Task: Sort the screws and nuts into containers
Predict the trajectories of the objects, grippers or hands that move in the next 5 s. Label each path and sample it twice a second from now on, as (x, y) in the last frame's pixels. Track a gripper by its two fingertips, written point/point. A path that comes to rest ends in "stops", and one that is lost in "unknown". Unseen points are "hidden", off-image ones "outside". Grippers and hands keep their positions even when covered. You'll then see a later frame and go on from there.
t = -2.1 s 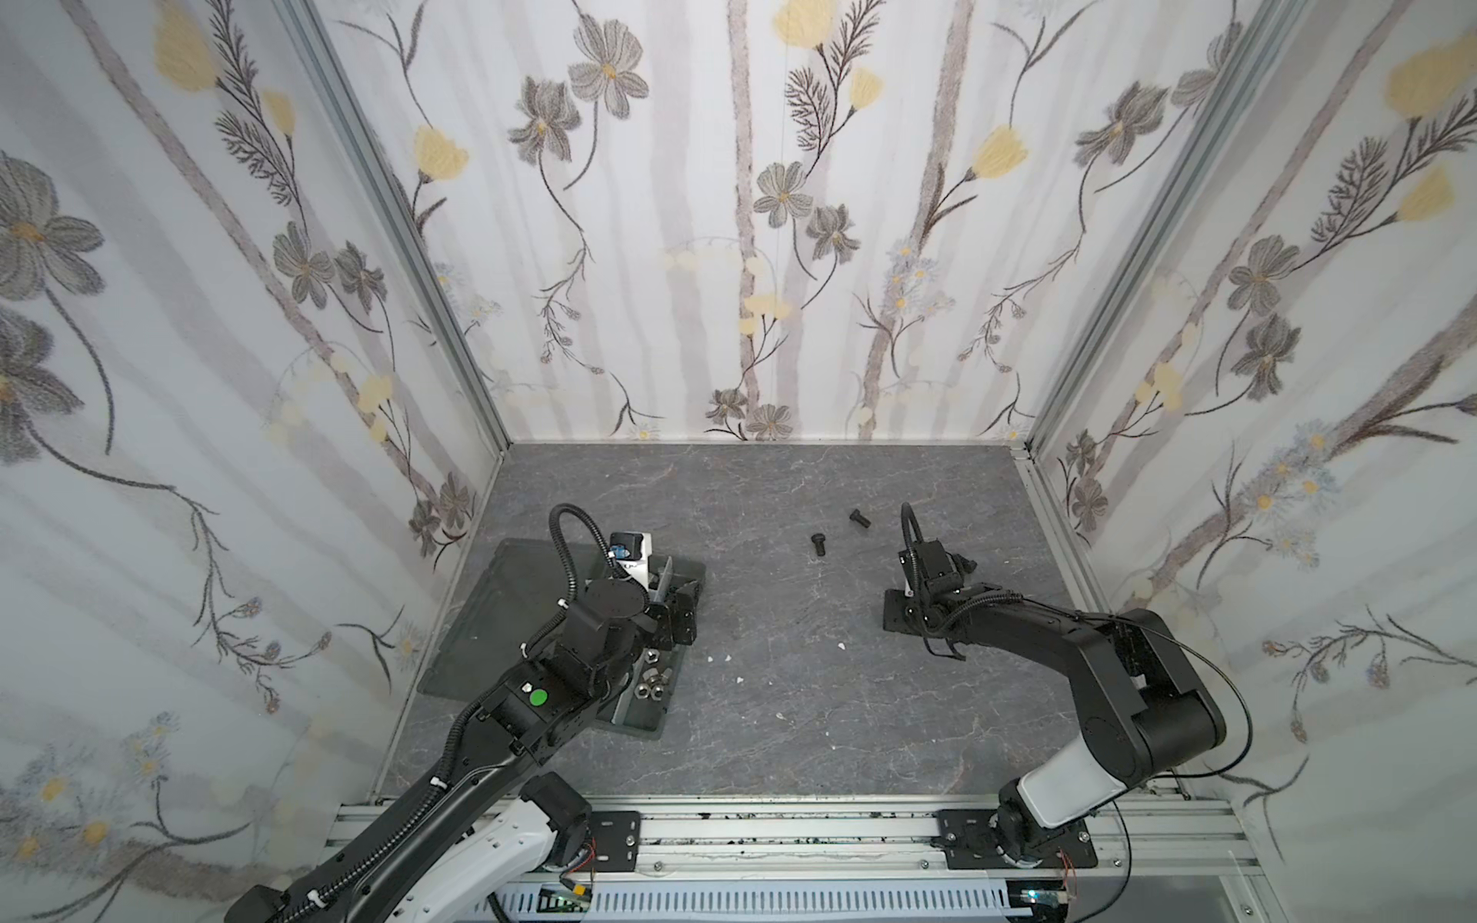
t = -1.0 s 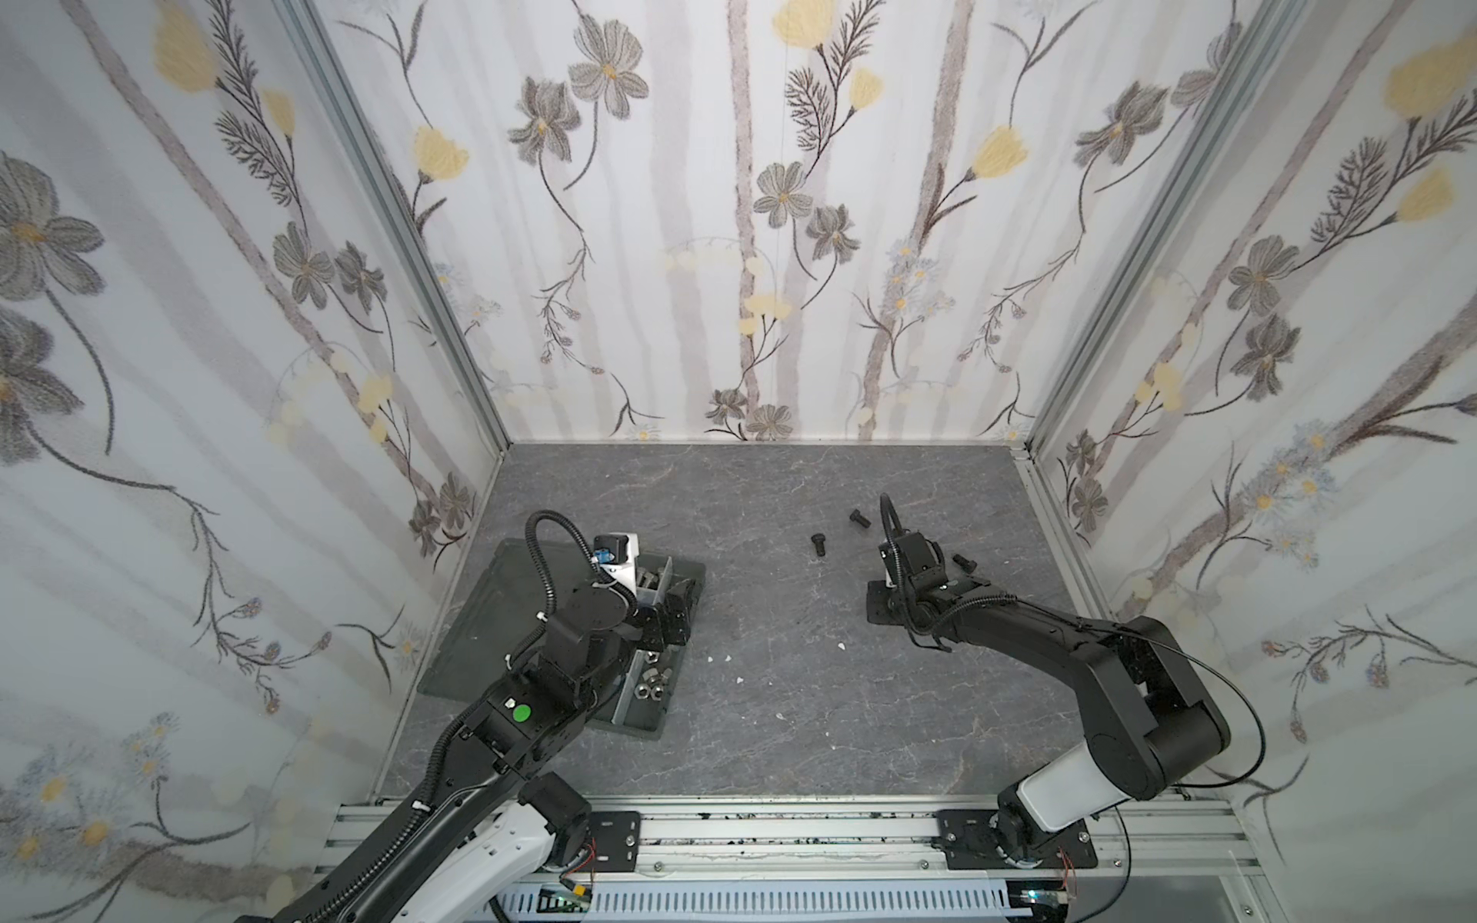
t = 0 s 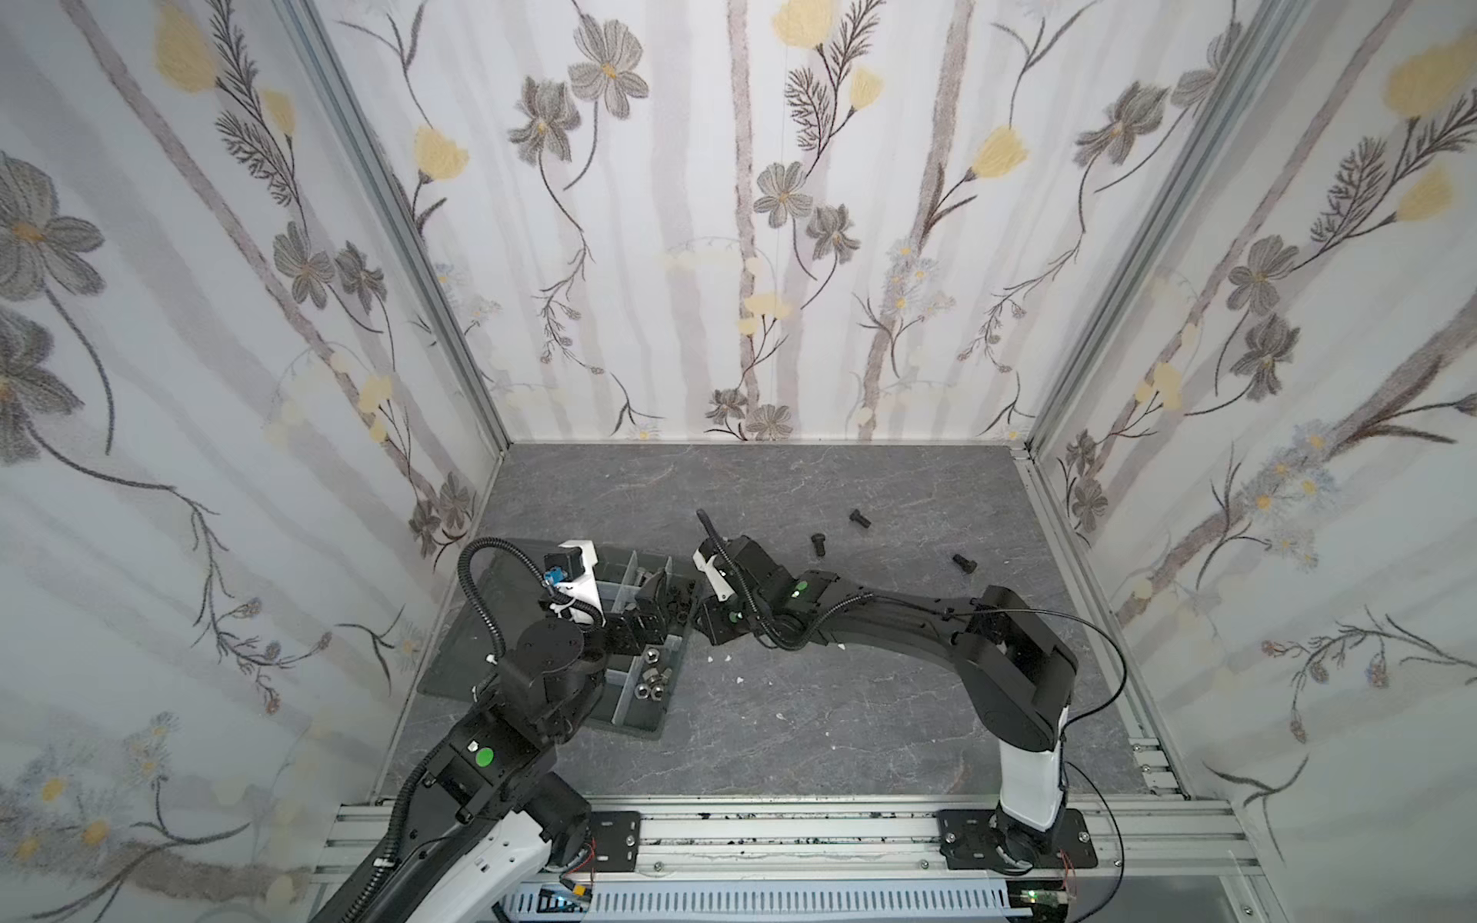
robot's left gripper: (596, 572)/(663, 574) (595, 572)/(662, 573) (601, 572)/(667, 575) (633, 560)/(695, 566) (677, 544)/(733, 550) (732, 526)/(782, 533) (787, 535)/(827, 542) (809, 545)/(836, 550) (811, 549)/(831, 553) (818, 543)/(827, 545) (809, 532)/(815, 533)
robot's right gripper: (695, 621)/(704, 617) (658, 647)/(667, 643) (647, 647)/(668, 639) (690, 615)/(711, 609) (783, 585)/(803, 584) (865, 584)/(886, 588) (892, 588)/(914, 596) stops

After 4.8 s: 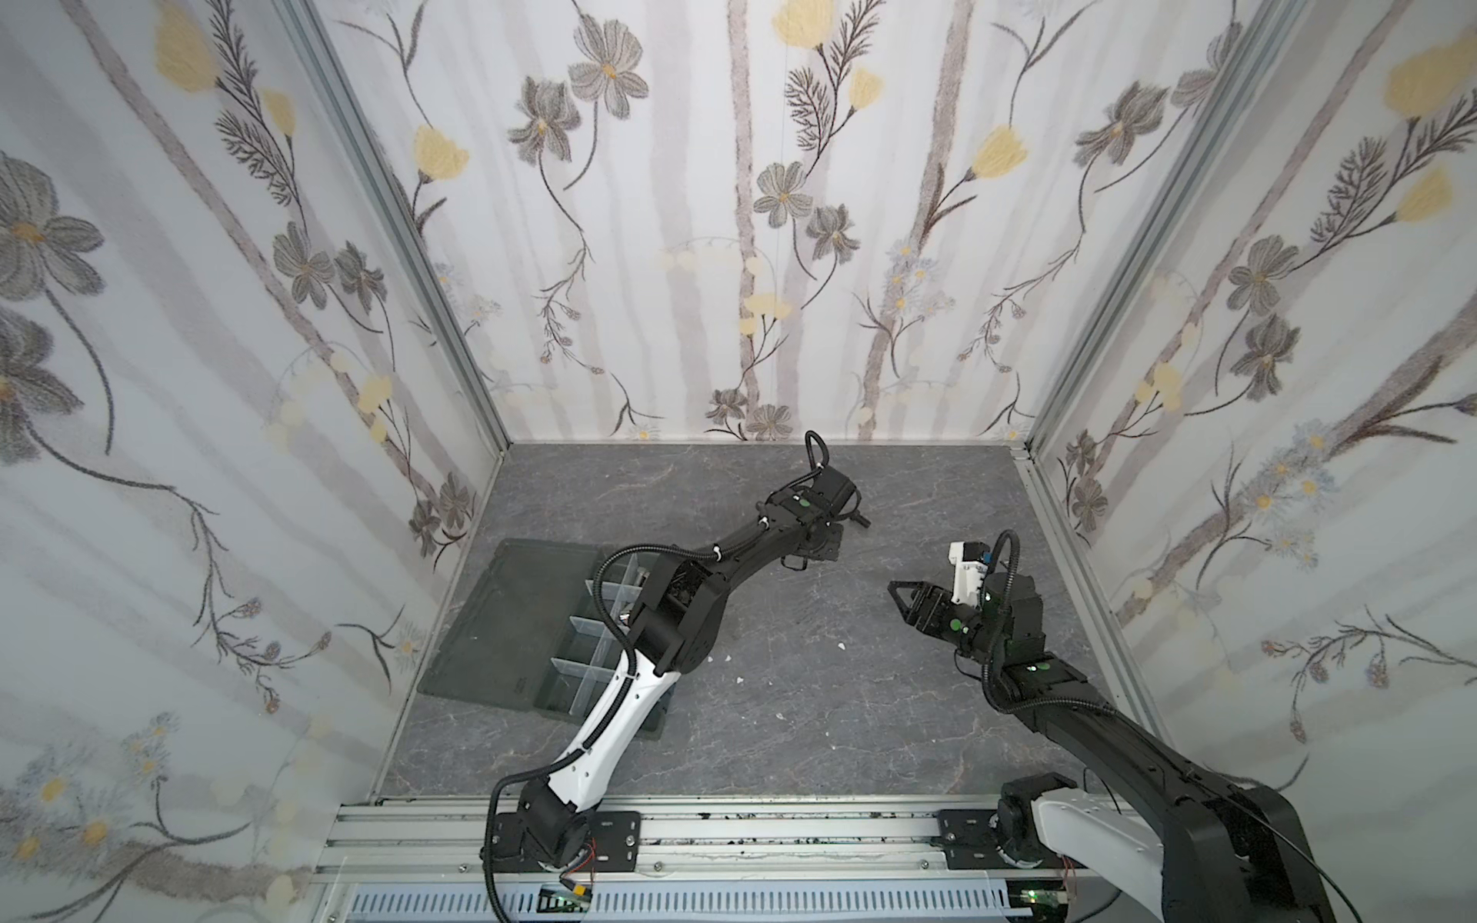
robot's left gripper: (814, 544)/(820, 546) (790, 537)/(796, 538) (725, 569)/(732, 569) (659, 608)/(666, 606) (622, 634)/(629, 631) (613, 641)/(635, 633) (617, 591)/(659, 579) (619, 556)/(676, 551) (614, 570)/(674, 570) stops
robot's right gripper: (890, 586)/(911, 594) (885, 580)/(907, 587) (854, 583)/(877, 587) (839, 582)/(862, 586) (832, 576)/(855, 580) (832, 577)/(855, 580) (848, 556)/(878, 560) (857, 541)/(891, 548) (848, 511)/(879, 520) (841, 501)/(869, 511) (841, 513)/(865, 519)

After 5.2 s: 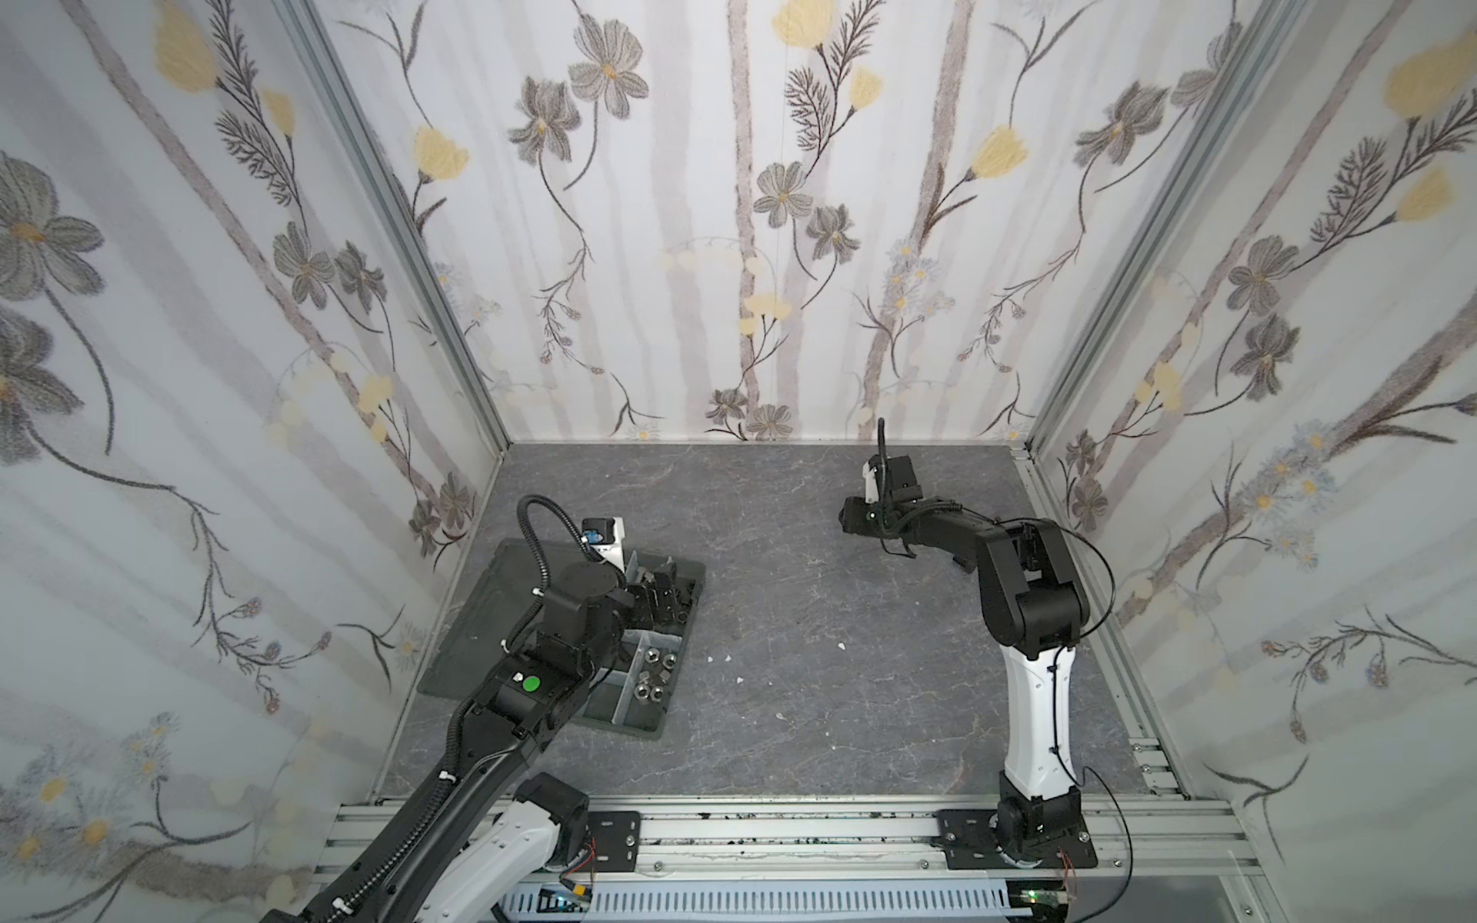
robot's left gripper: (609, 566)/(673, 566) (609, 566)/(672, 567) (604, 565)/(669, 565) (592, 562)/(658, 560) (561, 558)/(629, 551) (561, 557)/(628, 551) (561, 557)/(628, 551) (571, 555)/(638, 550) (627, 541)/(687, 543) (656, 537)/(715, 540) (657, 548)/(715, 552)
robot's right gripper: (841, 517)/(863, 520) (849, 519)/(856, 519) (838, 525)/(842, 525) (762, 546)/(766, 546) (685, 584)/(689, 583) (635, 635)/(638, 633) (621, 652)/(626, 649) (622, 637)/(639, 629) (705, 588)/(722, 583) (842, 546)/(865, 551) (928, 530)/(954, 549)

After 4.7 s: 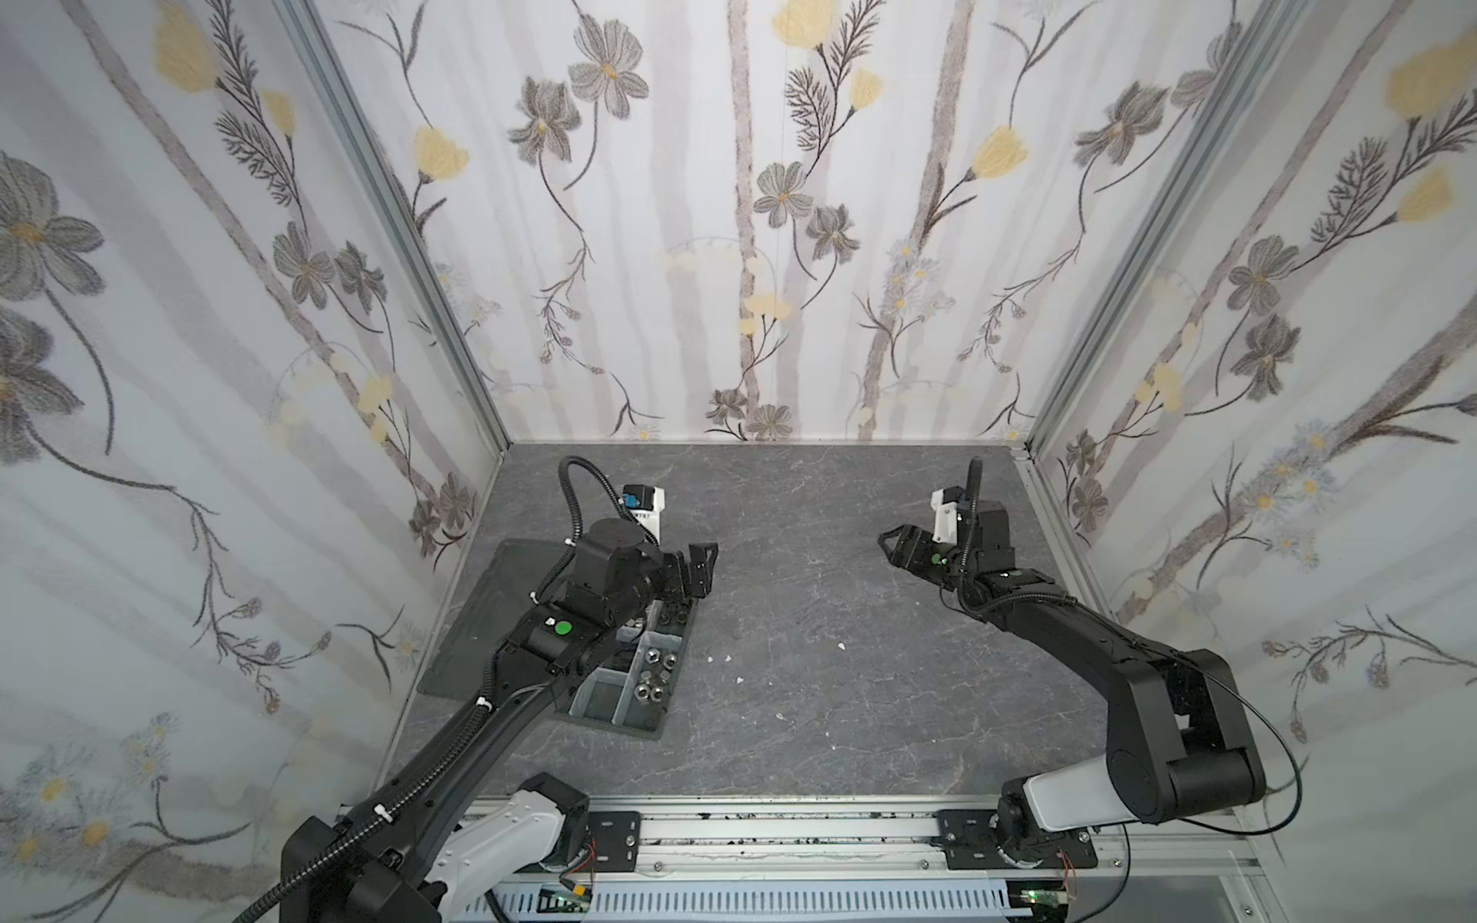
robot's left gripper: (657, 544)/(715, 548) (660, 547)/(717, 552) (658, 550)/(716, 555) (658, 549)/(716, 555) (657, 549)/(714, 555) (658, 549)/(715, 556) (657, 549)/(714, 555) (640, 543)/(700, 548) (597, 535)/(662, 536) (574, 551)/(641, 551) (569, 560)/(637, 559)
robot's right gripper: (880, 539)/(907, 551) (950, 531)/(974, 553) (962, 524)/(984, 549) (948, 540)/(970, 563) (933, 544)/(955, 557) (937, 546)/(947, 550) (936, 547)/(939, 548) (839, 526)/(842, 527) (682, 571)/(684, 571) (615, 618)/(617, 618) (604, 626)/(620, 625)

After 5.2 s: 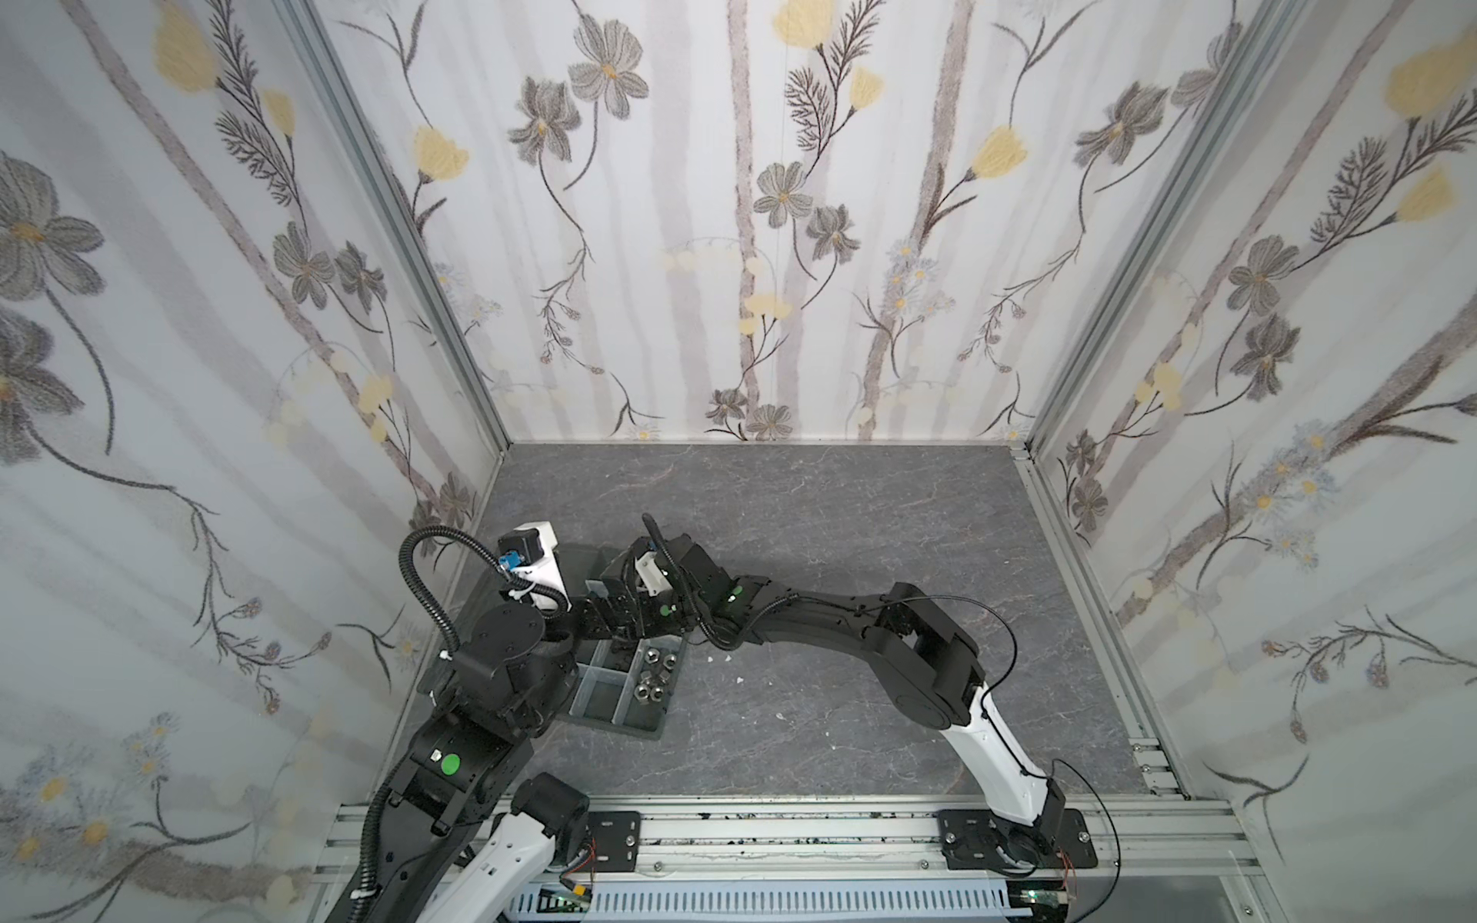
robot's left gripper: (563, 557)/(632, 553) (542, 544)/(610, 526) (532, 576)/(589, 554) (545, 569)/(600, 551) (549, 547)/(604, 533) (546, 585)/(604, 570) (541, 565)/(599, 550) stops
robot's right gripper: (602, 622)/(623, 619) (739, 546)/(765, 547) (924, 556)/(981, 569) (969, 566)/(1031, 582) (977, 554)/(1037, 573) (988, 567)/(1047, 591) (986, 579)/(1046, 599) (964, 553)/(1022, 562) stops

